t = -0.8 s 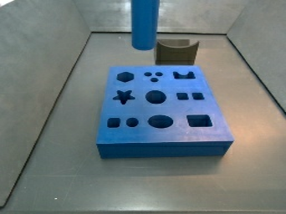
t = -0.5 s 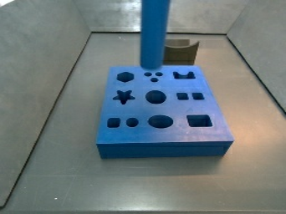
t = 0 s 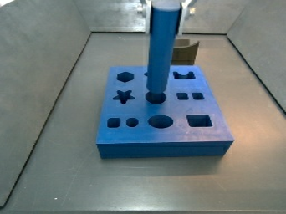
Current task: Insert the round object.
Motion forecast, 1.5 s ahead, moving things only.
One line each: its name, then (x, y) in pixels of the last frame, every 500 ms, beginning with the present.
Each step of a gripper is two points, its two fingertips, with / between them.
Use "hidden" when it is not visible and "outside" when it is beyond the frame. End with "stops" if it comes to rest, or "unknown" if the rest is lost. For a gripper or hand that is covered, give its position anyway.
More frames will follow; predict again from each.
blue cylindrical peg: (161, 50) (160, 61) (161, 71) (162, 81)
robot gripper: (148, 33)/(180, 35) (147, 46)/(178, 48) (149, 58)/(178, 60) (150, 70)/(179, 72)

